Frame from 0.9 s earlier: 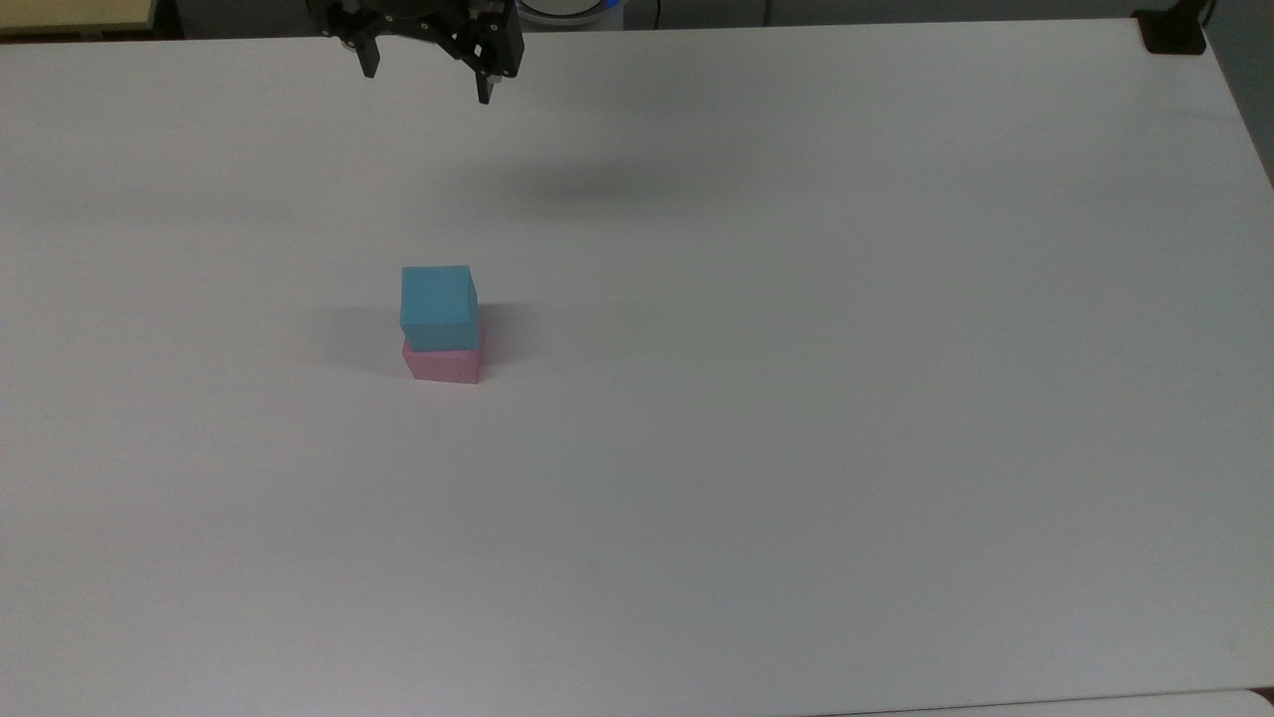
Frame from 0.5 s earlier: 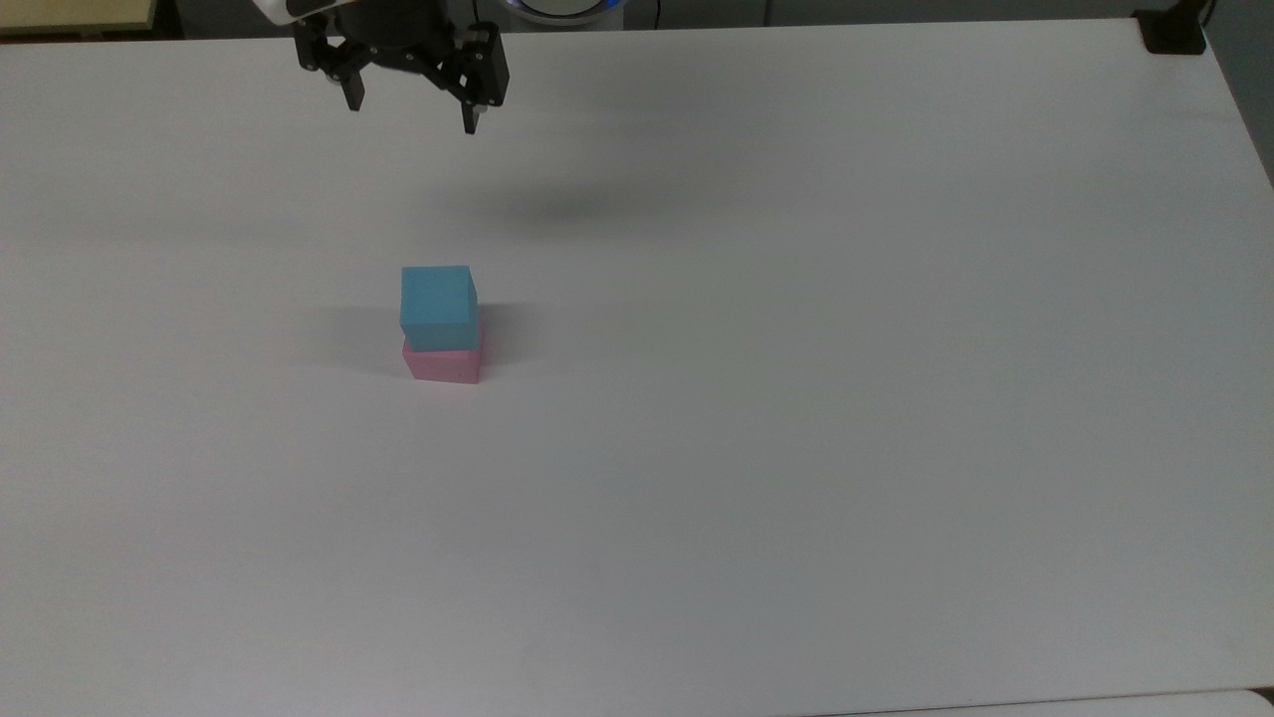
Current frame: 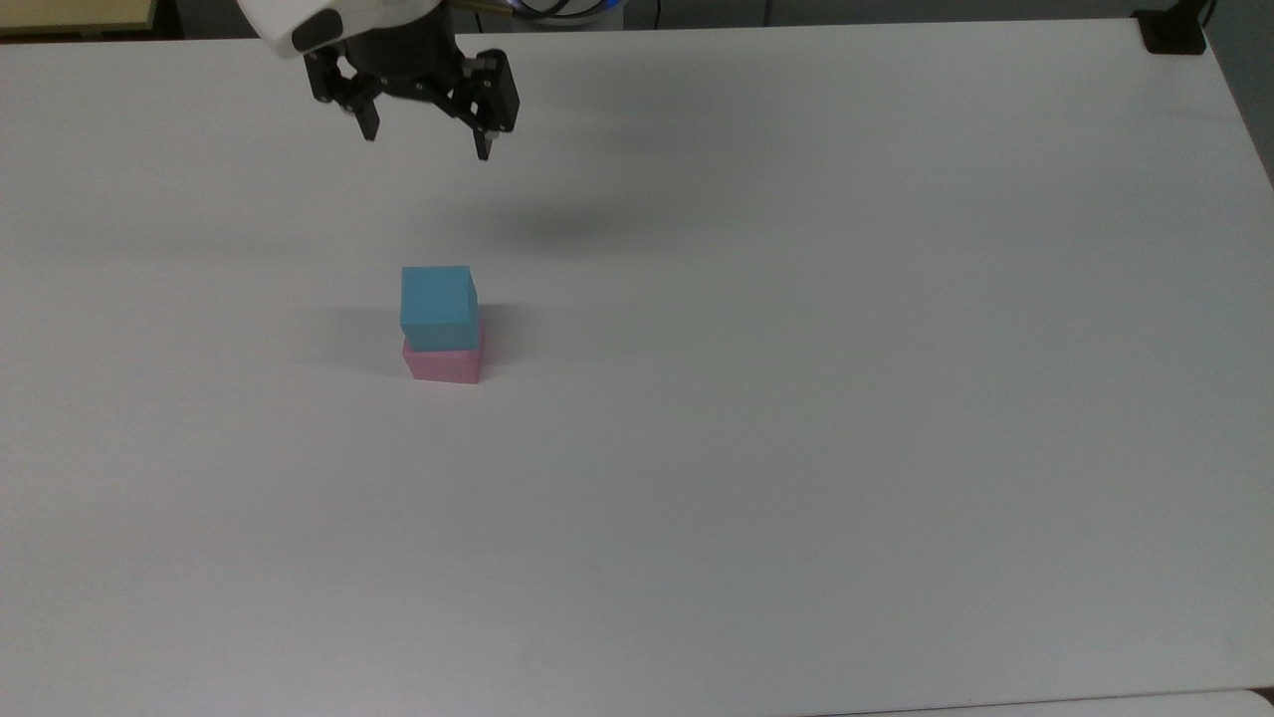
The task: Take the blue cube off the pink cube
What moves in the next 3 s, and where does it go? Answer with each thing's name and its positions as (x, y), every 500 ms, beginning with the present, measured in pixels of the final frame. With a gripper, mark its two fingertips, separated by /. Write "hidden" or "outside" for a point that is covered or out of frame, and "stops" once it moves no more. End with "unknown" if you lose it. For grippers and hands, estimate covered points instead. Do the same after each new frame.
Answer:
blue cube: (440, 309) (440, 309) (445, 308) (545, 301) (650, 314) (702, 338) (695, 343)
gripper: (376, 132)/(478, 149) (373, 241)/(469, 252) (389, 312)/(476, 316) (449, 304)/(510, 303) (659, 315)/(718, 313) (670, 349)/(733, 350) (607, 274)/(700, 288)

